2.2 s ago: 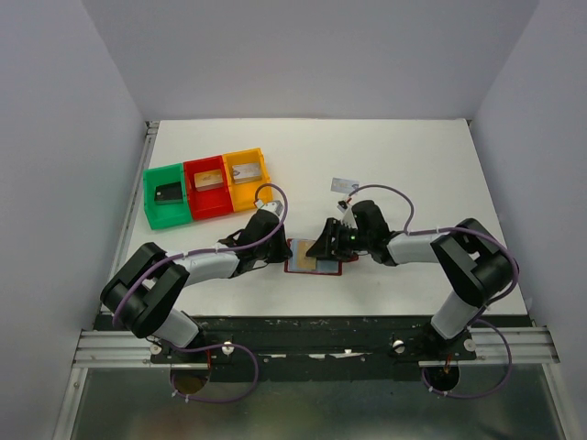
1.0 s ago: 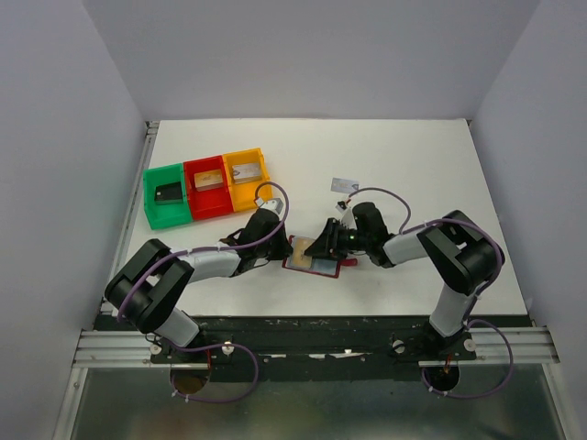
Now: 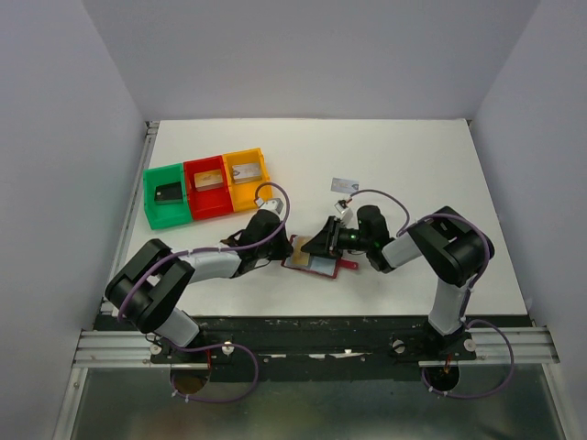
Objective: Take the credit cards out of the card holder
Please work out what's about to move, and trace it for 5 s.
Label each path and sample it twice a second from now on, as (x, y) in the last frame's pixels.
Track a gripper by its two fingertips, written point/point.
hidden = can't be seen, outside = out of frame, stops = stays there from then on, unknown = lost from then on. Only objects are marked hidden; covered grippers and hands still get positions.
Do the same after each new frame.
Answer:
gold credit card: (301, 251) (306, 250) (309, 251) (312, 252) (315, 251) (319, 250) (321, 250) (321, 250) (327, 247) (326, 251) (324, 257)
robot's left gripper: (294, 249)/(294, 249) (296, 252)/(296, 252) (297, 254)/(297, 254) (299, 253)/(299, 253) (299, 253)/(299, 253) (298, 253)/(298, 253) (298, 253)/(298, 253) (298, 253)/(298, 253) (296, 255)/(296, 255) (280, 258)/(291, 257) (282, 225)/(299, 233)
robot's right gripper: (301, 249)/(304, 252) (299, 247)/(303, 250) (302, 252)/(306, 254) (306, 252)/(310, 254) (311, 251)/(316, 253) (315, 250)/(320, 251) (321, 251)/(323, 252) (326, 252)/(326, 252) (332, 249)/(332, 249) (347, 243)/(347, 243) (338, 252)/(338, 252)

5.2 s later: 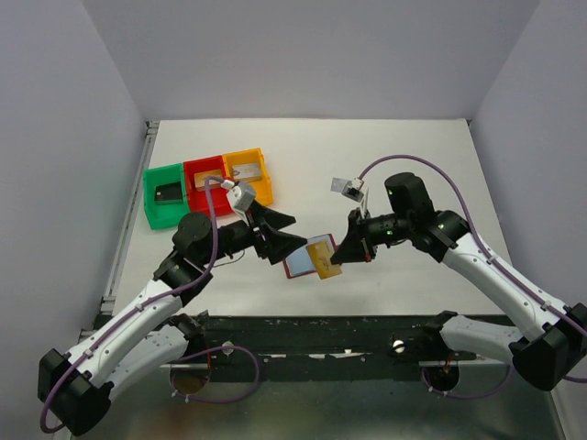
gold credit card: (324, 259) (323, 265) (323, 271) (319, 262) (307, 224) (296, 186) (297, 174) (303, 177) (308, 183) stops
robot's left gripper: (296, 222)/(306, 239) (308, 249)/(311, 263) (310, 258)/(311, 266) (311, 264)/(311, 264) (307, 250)/(307, 250) (286, 183)/(286, 183) (290, 171)/(290, 171) (297, 172)/(297, 172) (294, 176)/(300, 173) (279, 170)/(289, 164) (271, 198)/(296, 190)
robot's right gripper: (332, 260)/(332, 260) (332, 272)/(332, 272) (329, 274)/(329, 274) (330, 274)/(330, 274) (333, 264)/(342, 252) (352, 246)/(368, 240) (345, 252)/(360, 248) (346, 252)/(361, 248) (347, 253)/(362, 248) (350, 248)/(367, 244) (348, 246)/(367, 245)

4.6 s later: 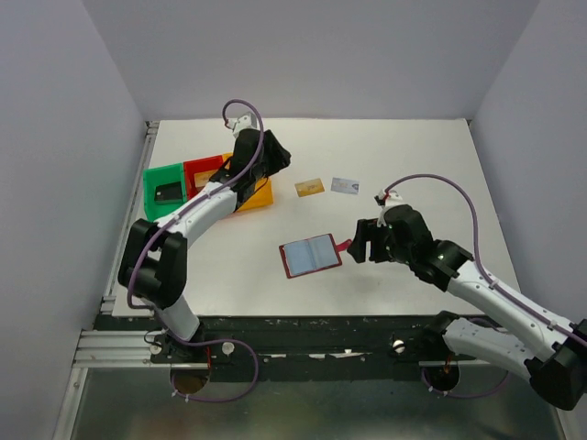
robot's left gripper: (274, 161)/(288, 155) (265, 223)/(288, 216) (262, 237)/(283, 232) (265, 236)/(284, 232) (285, 242)/(298, 241) (311, 242)/(323, 244) (315, 247)/(327, 248) (318, 247)/(330, 249) stops
robot's right gripper: (349, 248)/(371, 244) (346, 248)/(363, 247) (343, 245)/(353, 245) (346, 243)/(346, 243) (341, 241)/(341, 241) (339, 245)/(339, 245) stops

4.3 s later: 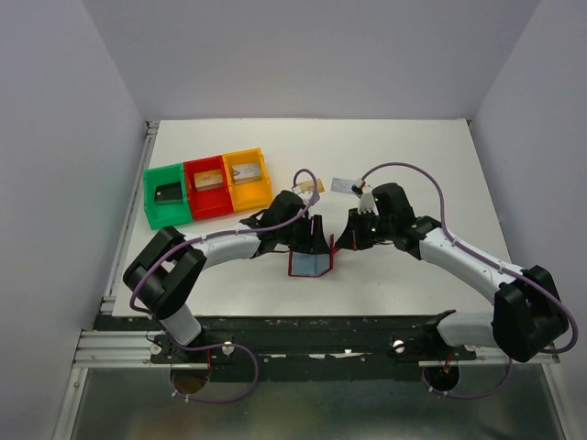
robot's left gripper: (318, 249)/(329, 250) (319, 251)/(331, 253) (316, 249)/(325, 251) (305, 249)/(316, 251) (314, 248)/(327, 252) (316, 250)/(329, 253) (313, 248)/(326, 251) (315, 250)/(328, 254) (317, 251)/(330, 254) (313, 251)/(326, 254) (291, 247)/(305, 248)

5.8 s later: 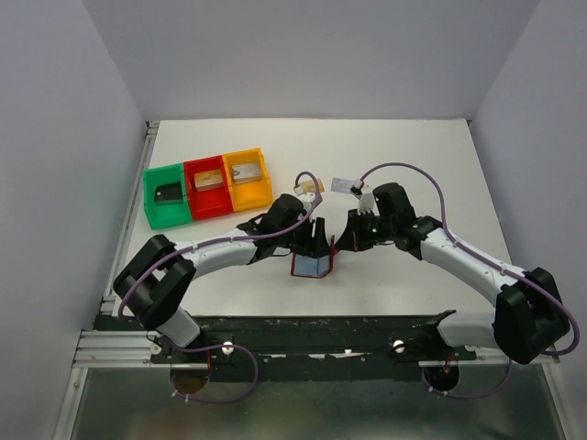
robot's left gripper: (317, 247)/(331, 251) (311, 246)/(324, 249) (318, 249)/(331, 253) (314, 248)/(328, 252) (311, 249)/(325, 252) (316, 250)/(330, 253) (318, 251)/(331, 255) (310, 254)/(324, 258) (287, 245)/(303, 247) (306, 241)/(318, 244) (317, 251)/(329, 255)

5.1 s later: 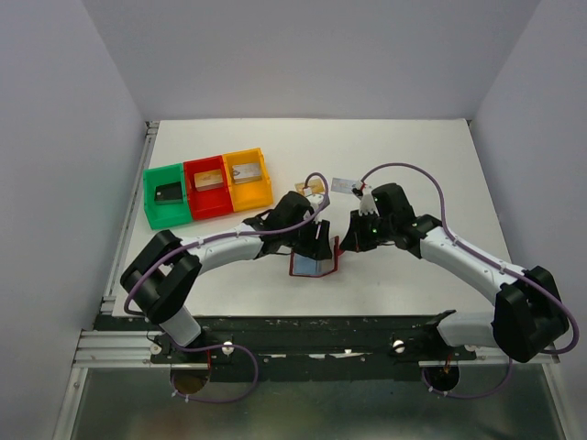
red card holder: (314, 258) (314, 258) (315, 258) (315, 258) (316, 258) (317, 258) (314, 254) (317, 254) (324, 254) (329, 255) (329, 256)
robot's left gripper: (319, 251)/(332, 256) (317, 252)/(330, 258) (318, 253)/(333, 259) (318, 255)/(333, 261) (319, 254)/(336, 261) (321, 253)/(338, 261) (309, 251)/(326, 258) (288, 250)/(305, 253) (280, 243)/(298, 244) (304, 239)/(310, 240) (307, 248)/(308, 248)
robot's right gripper: (341, 247)/(341, 247) (341, 246)/(341, 246) (341, 246)/(341, 246) (341, 247)/(341, 247) (340, 247)/(340, 247) (340, 247)/(340, 247) (340, 247)/(340, 247) (342, 247)/(342, 247) (350, 236)/(364, 233) (338, 237)/(338, 237) (322, 249)/(325, 250)

